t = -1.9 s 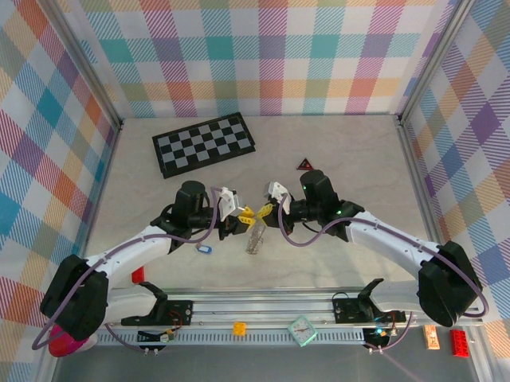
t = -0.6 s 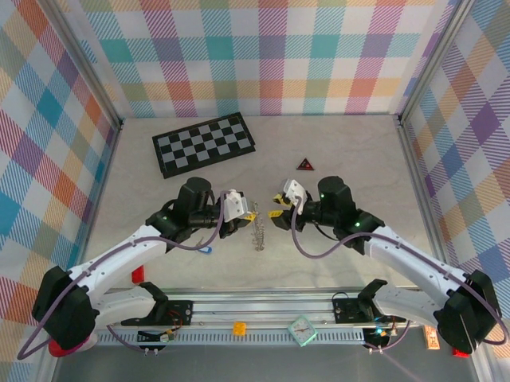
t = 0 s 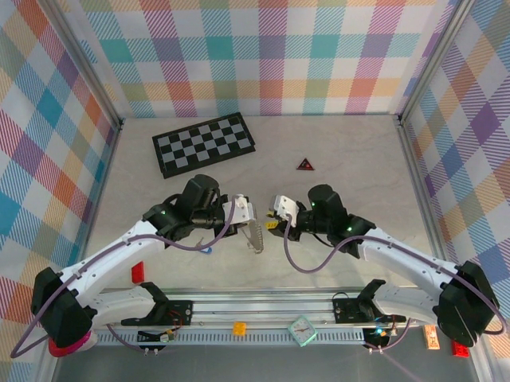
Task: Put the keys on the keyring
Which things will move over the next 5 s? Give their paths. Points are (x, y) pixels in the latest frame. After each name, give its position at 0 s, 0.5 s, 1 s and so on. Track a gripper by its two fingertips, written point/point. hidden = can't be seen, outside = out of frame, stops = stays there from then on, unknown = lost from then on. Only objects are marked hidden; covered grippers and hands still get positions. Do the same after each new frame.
large metal keyring: (253, 228) (253, 232) (253, 232) (253, 233) (253, 234) (253, 236) (256, 234) (256, 235) (256, 237) (256, 241) (256, 245)
robot's left gripper: (250, 218)/(250, 218) (250, 220)/(250, 220) (250, 221)/(250, 221) (241, 209)/(246, 221) (247, 219)/(250, 230) (252, 222)/(253, 227) (253, 225)/(253, 225) (254, 225)/(254, 225) (253, 228)/(253, 228) (254, 231)/(254, 231) (254, 225)/(255, 233)
robot's right gripper: (266, 224)/(268, 216) (257, 223)/(258, 215) (253, 223)/(254, 219) (257, 223)/(257, 223) (255, 222)/(255, 222) (254, 225)/(254, 225) (258, 224)/(259, 216) (262, 230)/(263, 223) (263, 230)/(264, 224) (258, 234)/(258, 229) (257, 233)/(257, 233)

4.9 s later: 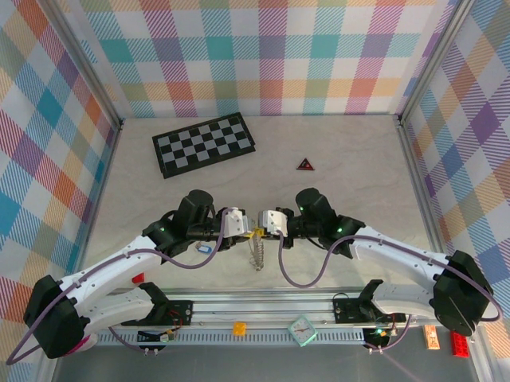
robot's left gripper: (254, 229)/(254, 232) (249, 234)/(251, 244) (256, 232)/(257, 237) stops

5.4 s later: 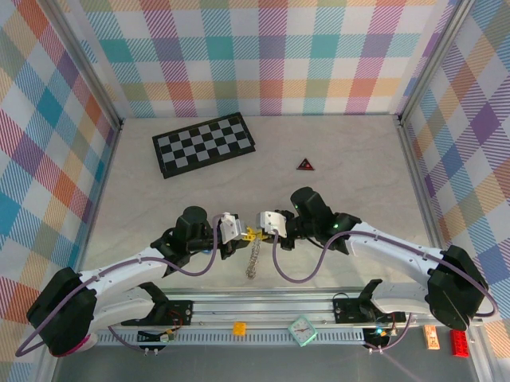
large metal keyring: (255, 251) (258, 236) (232, 220) (206, 203) (187, 199) (183, 202) (185, 201) (202, 204) (208, 207) (204, 205) (203, 205)
key with blue tag: (204, 248) (204, 248) (204, 248) (204, 248) (204, 248) hidden hidden hidden (258, 255) hidden hidden
robot's left gripper: (256, 236)/(256, 236) (256, 230)/(256, 230) (249, 217)/(249, 217) (209, 190)/(209, 190) (173, 184)/(173, 184) (170, 187)/(170, 187) (173, 188)/(173, 188) (192, 191)/(192, 191) (201, 195)/(201, 195) (198, 193)/(198, 193) (197, 193)/(197, 193)
robot's right gripper: (258, 236)/(258, 235) (274, 228)/(278, 216) (275, 226)/(282, 214) (233, 256)/(235, 245) (206, 262)/(207, 249) (194, 257)/(196, 244) (199, 251)/(200, 246) (240, 253)/(241, 250) (251, 249)/(258, 241) (243, 252)/(254, 250) (244, 254)/(256, 251)

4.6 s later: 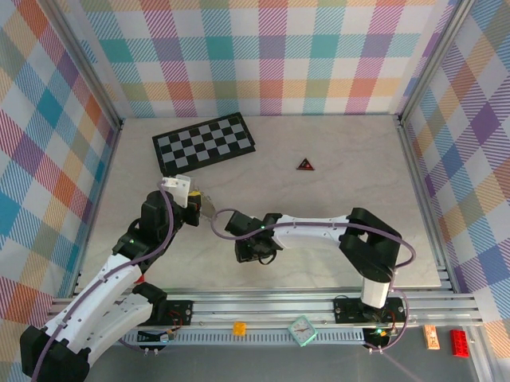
large metal keyring: (202, 205) (203, 205) (203, 206) (203, 204) (203, 204) (203, 205) (207, 206) (216, 211) (231, 224) (241, 233) (245, 237)
key with blue tag: hidden hidden hidden hidden hidden hidden hidden hidden (265, 233) (259, 233) (253, 232)
robot's left gripper: (197, 193)/(197, 193) (196, 193)/(196, 193) (196, 193)/(196, 193) (196, 193)/(196, 193) (196, 193)/(196, 193) (196, 193)/(196, 193) (199, 194)/(199, 194) (210, 201)/(210, 201) (229, 217)/(229, 217) (239, 226)/(239, 226) (240, 230)/(240, 230)
robot's right gripper: (242, 255)/(254, 253) (244, 255)/(256, 252) (248, 254)/(257, 252) (256, 254)/(260, 252) (255, 253)/(261, 252) (258, 252)/(259, 251) (262, 250)/(262, 250) (270, 244)/(270, 244) (268, 235)/(268, 235) (257, 226)/(257, 226) (254, 230)/(254, 230)

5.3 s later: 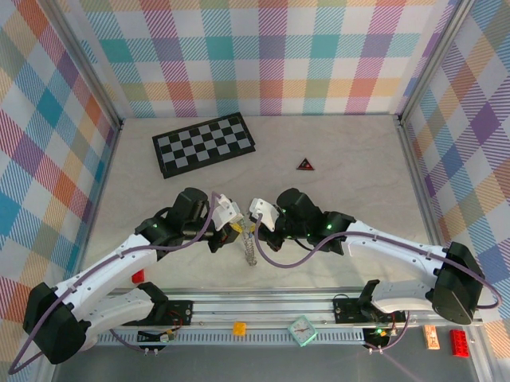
robot's left gripper: (241, 232)/(241, 232) (242, 232)/(242, 232) (242, 232)/(242, 232) (241, 230)/(241, 230) (242, 229)/(242, 229) (248, 229)/(248, 229) (253, 231)/(253, 231) (253, 233)/(253, 233) (250, 226)/(253, 234) (250, 229)/(251, 233) (252, 233)/(252, 233)
robot's right gripper: (252, 230)/(252, 230) (249, 230)/(249, 230) (249, 226)/(249, 226) (249, 225)/(249, 225) (250, 225)/(250, 225) (256, 226)/(263, 213) (257, 230)/(259, 220) (256, 231)/(256, 231) (255, 230)/(255, 230) (254, 231)/(254, 231) (259, 238)/(260, 225)

